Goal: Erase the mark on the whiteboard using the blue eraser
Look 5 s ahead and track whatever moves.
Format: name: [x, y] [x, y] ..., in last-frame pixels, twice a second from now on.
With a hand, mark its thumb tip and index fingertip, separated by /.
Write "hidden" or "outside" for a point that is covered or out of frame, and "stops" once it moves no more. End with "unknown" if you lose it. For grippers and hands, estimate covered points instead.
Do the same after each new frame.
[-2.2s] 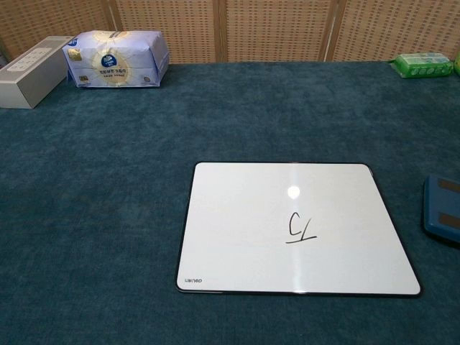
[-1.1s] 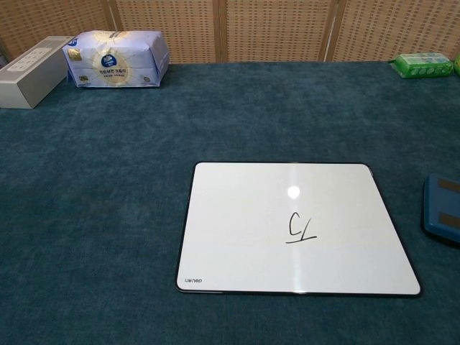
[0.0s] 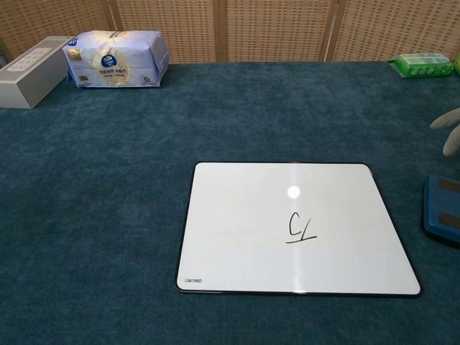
blue eraser: [451, 210] [451, 210] [451, 210] [451, 210] [451, 210] [451, 210] [451, 210] [451, 210] [453, 210] [458, 213] [446, 201]
silver robot hand: [459, 194]/[446, 154] [459, 215]/[431, 174] [459, 223]/[431, 183] [459, 222]/[434, 182] [459, 222]/[432, 182] [459, 223]/[430, 183] [459, 225]/[427, 185] [459, 228]/[423, 188] [459, 230]/[422, 191] [459, 232]/[432, 197] [459, 221]/[423, 183]

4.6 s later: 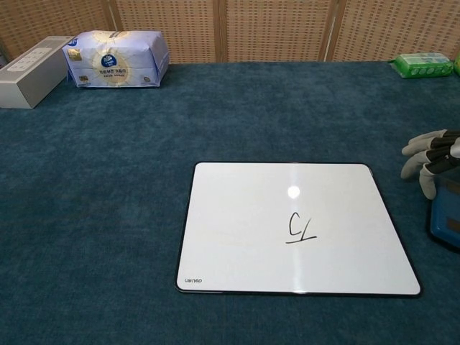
blue eraser: [457, 213] [443, 198] [389, 199] [348, 217] [313, 229] [297, 226] [280, 220] [277, 218] [300, 221] [301, 221] [279, 217]
black-framed whiteboard: [293, 229] [293, 229] [293, 229] [293, 229] [293, 229] [293, 229] [291, 229] [290, 229] [290, 229] [283, 227] [272, 224]
silver robot hand: [459, 232]/[431, 198] [459, 218]/[421, 179] [411, 217]/[373, 176] [372, 234]/[336, 192] [333, 246]/[300, 206] [312, 243]/[284, 206] [294, 237]/[268, 202] [292, 235]/[265, 200] [315, 238]/[286, 203] [317, 239]/[287, 204] [294, 234]/[267, 200]

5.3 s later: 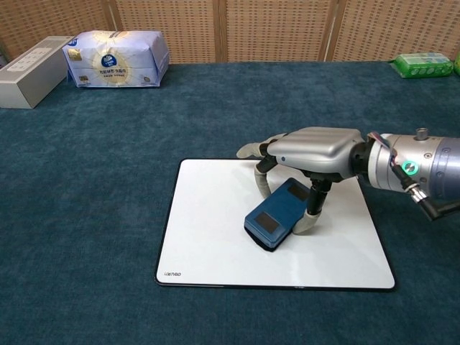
blue eraser: [280, 214] [283, 216] [285, 218] [285, 218] [285, 218] [287, 219] [288, 221] [288, 221] [288, 221] [281, 220] [275, 221]
silver robot hand: [295, 230]/[269, 198] [299, 233]/[264, 196] [306, 233]/[261, 192] [313, 231]/[270, 194] [315, 233]/[273, 198] [317, 230]/[278, 198] [321, 229]/[277, 197] [322, 228]/[278, 195] [318, 232]/[278, 200] [308, 230]/[276, 198] [300, 230]/[270, 199]

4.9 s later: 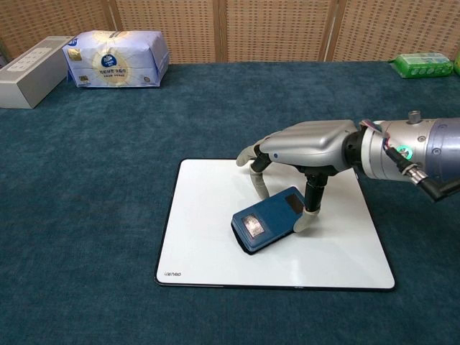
blue eraser: [270, 220] [292, 224] [319, 198] [291, 204] [303, 208] [324, 218] [300, 219] [285, 208] [318, 213] [352, 169] [300, 190]
black-framed whiteboard: [272, 224] [288, 226] [295, 226] stops
silver robot hand: [295, 229]/[266, 198] [317, 234]/[287, 202] [345, 208]/[313, 177] [316, 214]/[287, 183] [328, 219]/[298, 188] [351, 231]/[318, 195] [326, 231]/[295, 197] [308, 219]/[280, 187] [341, 226]/[313, 190] [375, 182]/[348, 147] [323, 202]/[296, 167]

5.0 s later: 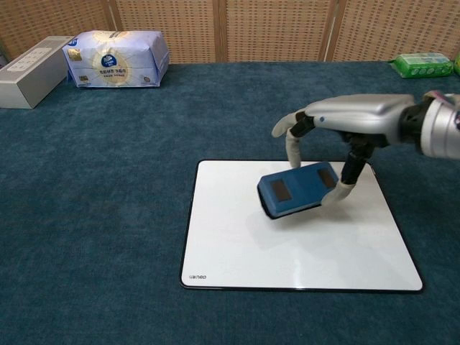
blue eraser: [300, 190] [275, 200] [331, 193] [349, 190] [334, 201] [356, 204] [370, 198] [337, 200] [348, 180] [379, 162] [388, 155]
silver robot hand: [323, 202]/[296, 167] [295, 212]/[273, 179] [351, 206]/[328, 172] [371, 203]/[347, 169] [356, 215]/[331, 180] [378, 218]/[353, 183] [393, 213]/[367, 176] [360, 214]/[334, 178] [374, 190]/[347, 152] [411, 164]/[379, 118] [434, 143]/[401, 78]

